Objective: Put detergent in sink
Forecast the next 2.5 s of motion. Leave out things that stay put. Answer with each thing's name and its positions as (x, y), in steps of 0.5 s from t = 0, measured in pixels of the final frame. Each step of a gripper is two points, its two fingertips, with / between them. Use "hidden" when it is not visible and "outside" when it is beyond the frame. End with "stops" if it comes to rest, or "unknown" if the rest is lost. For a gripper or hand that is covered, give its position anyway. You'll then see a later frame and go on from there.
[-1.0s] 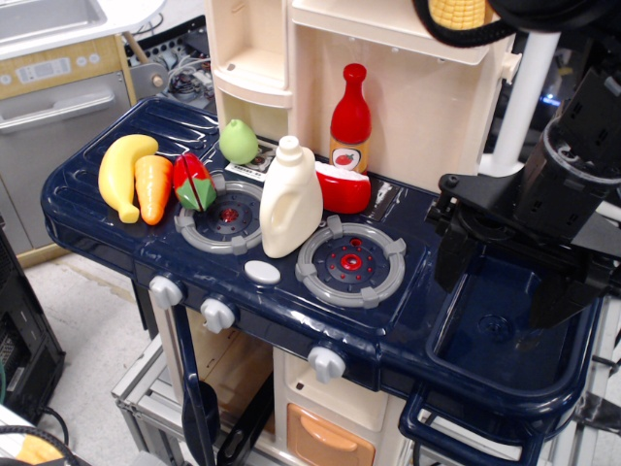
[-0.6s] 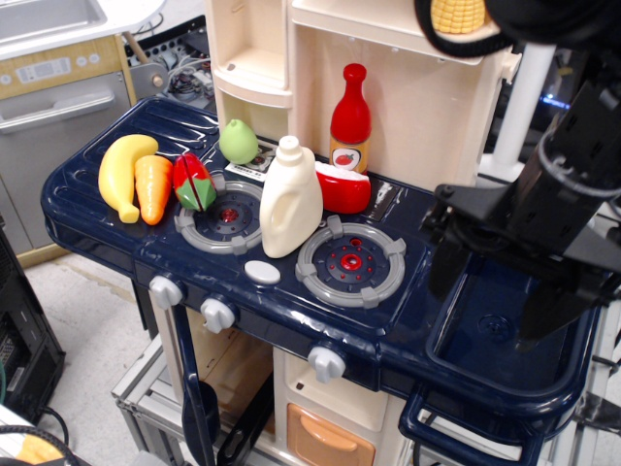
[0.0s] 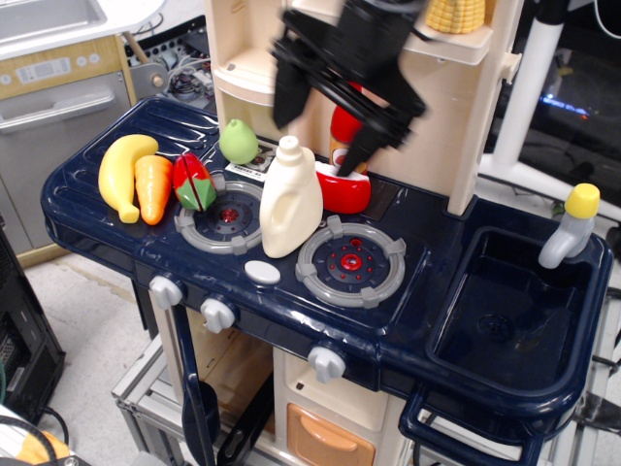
cream detergent bottle: (290, 201) (290, 201) (291, 203) (316, 210) (439, 239) (516, 274)
black robot gripper: (280, 126)/(343, 173) (255, 107)/(308, 151) (261, 148)/(306, 177) (291, 187)/(333, 203) (413, 217)/(480, 225) (496, 259)/(561, 266)

